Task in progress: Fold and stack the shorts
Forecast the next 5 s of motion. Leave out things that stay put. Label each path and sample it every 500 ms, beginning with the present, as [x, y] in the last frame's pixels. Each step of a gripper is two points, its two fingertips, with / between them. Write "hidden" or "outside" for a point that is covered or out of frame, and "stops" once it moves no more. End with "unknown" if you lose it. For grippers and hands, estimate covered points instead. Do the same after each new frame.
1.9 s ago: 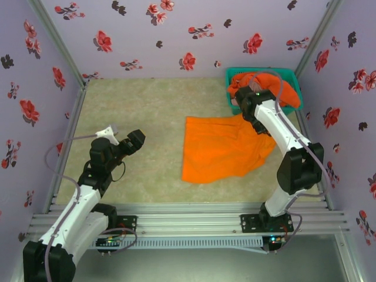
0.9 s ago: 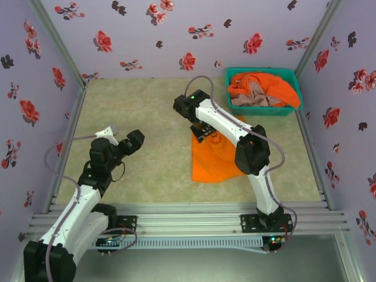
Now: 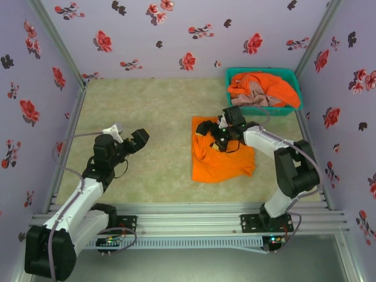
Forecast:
light orange shorts: [222, 149] [217, 151] [216, 151] [214, 152] [213, 153] [215, 152] [242, 154] [265, 155] [271, 155] [277, 155] [278, 155]
robot's right gripper: [197, 133]/[210, 145] [193, 139]/[204, 151] [184, 120]/[198, 131] [179, 132]/[193, 142] [182, 144]/[201, 142] [189, 154]/[201, 150] [222, 156]/[230, 154] [253, 155]/[261, 151] [237, 123]/[257, 120] [227, 88]/[244, 83] [234, 95]/[245, 89]

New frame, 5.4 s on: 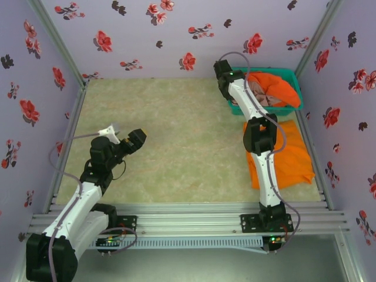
red-orange drawstring shorts: [266, 88] [269, 85] [269, 81] [260, 73] [216, 66] [168, 96] [167, 121] [169, 136] stops
robot's left gripper: [132, 138]/[144, 131] [132, 138]/[144, 131] [132, 138]/[144, 131] [132, 138]/[144, 131] [132, 140]/[144, 132] [132, 139]/[143, 131] [126, 136]/[137, 130] [150, 138]/[165, 139] [134, 131]/[150, 127] [123, 138]/[138, 129] [124, 142]/[138, 133]
robot's right gripper: [237, 94]/[241, 92] [243, 79]/[243, 79] [258, 50]/[258, 50] [253, 28]/[253, 28] [211, 6]/[211, 6] [180, 29]/[180, 29] [188, 97]/[188, 97] [202, 93]/[205, 92] [194, 101]/[214, 91] [175, 123]/[193, 115] [168, 121]/[188, 124]

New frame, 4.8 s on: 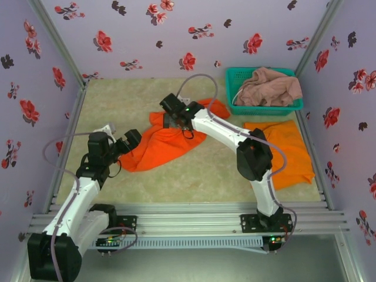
red-orange drawstring shorts: [172, 135] [172, 135] [172, 136] [175, 138] [180, 141] [181, 141] [178, 135] [164, 107] [144, 92] [153, 115] [162, 139]
robot's left gripper: [124, 142]/[138, 133] [124, 145]/[138, 135] [124, 146]/[137, 136] [117, 153]/[129, 140] [116, 166]/[126, 152] [120, 170]/[126, 161] [122, 152]/[122, 151] [86, 75]/[86, 75] [39, 38]/[39, 38] [92, 138]/[93, 138] [90, 159]/[101, 145]
robot's right gripper: [171, 122]/[191, 122] [178, 121]/[193, 125] [183, 124]/[188, 126] [204, 122]/[205, 122] [226, 149]/[227, 150] [224, 148]/[225, 148] [221, 138]/[221, 138] [200, 55]/[201, 55] [208, 30]/[208, 30] [206, 125]/[207, 125] [201, 164]/[211, 161]

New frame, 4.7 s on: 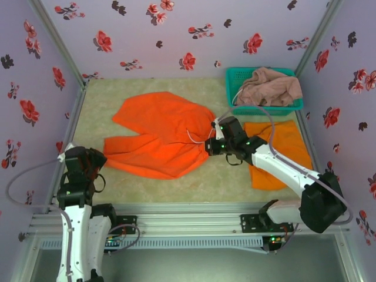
red-orange drawstring shorts: [164, 135] [161, 142] [158, 148] [158, 148] [158, 148] [158, 149] [159, 151] stops
robot's left gripper: [97, 153]/[97, 153] [81, 135]/[98, 120] [110, 101]/[126, 90] [124, 89]/[138, 82] [131, 98]/[145, 93] [139, 99]/[140, 99] [127, 70]/[128, 70] [138, 153]/[145, 152] [116, 110]/[136, 104] [124, 124]/[137, 118] [132, 119]/[138, 116]
robot's right gripper: [206, 145]/[207, 145] [198, 156]/[217, 151] [205, 130]/[224, 134] [206, 123]/[220, 129] [210, 125]/[216, 127] [211, 124]/[211, 124] [210, 107]/[210, 107] [199, 146]/[209, 144] [202, 145]/[217, 142] [212, 139]/[232, 138] [215, 141]/[236, 142]

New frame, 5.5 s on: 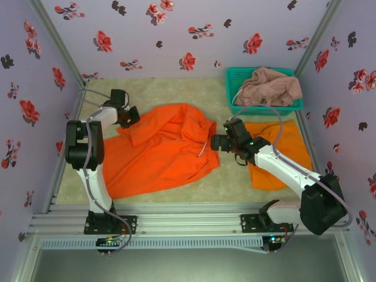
red-orange drawstring shorts: [159, 152] [159, 152] [159, 152] [159, 152] [159, 152] [155, 144] [152, 140] [153, 143] [154, 143] [165, 139] [167, 138]
robot's left gripper: [137, 120]/[138, 119] [123, 114]/[131, 110] [130, 121]/[134, 118] [131, 116]/[133, 115] [129, 115]/[130, 114] [125, 96]/[126, 96] [102, 66]/[114, 59] [96, 77]/[112, 65] [103, 124]/[118, 112] [104, 129]/[118, 116] [110, 121]/[121, 111]
robot's right gripper: [216, 141]/[237, 142] [217, 141]/[238, 142] [218, 141]/[239, 143] [219, 143]/[239, 145] [219, 144]/[239, 145] [219, 144]/[239, 146] [219, 144]/[239, 146] [194, 118]/[213, 118] [172, 111]/[189, 113] [194, 112]/[212, 116] [191, 105]/[209, 110]

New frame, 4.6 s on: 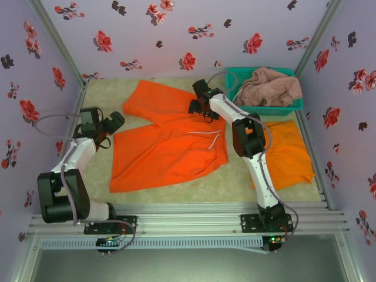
robot's left gripper: [105, 131]/[120, 118] [114, 118]/[123, 109] [125, 109]/[129, 105] [118, 104]/[122, 101] [105, 118]/[121, 106] [110, 164]/[122, 147] [108, 195]/[116, 178] [115, 195]/[119, 187] [117, 182]/[118, 182] [117, 180]/[118, 179] [111, 166]/[112, 166]
robot's right gripper: [194, 112]/[212, 116] [190, 101]/[209, 106] [200, 114]/[220, 116] [211, 121]/[232, 123] [210, 132]/[230, 133] [209, 146]/[228, 149] [212, 146]/[231, 151] [213, 146]/[232, 151] [220, 151]/[235, 158] [221, 158]/[227, 162] [224, 153]/[224, 154]

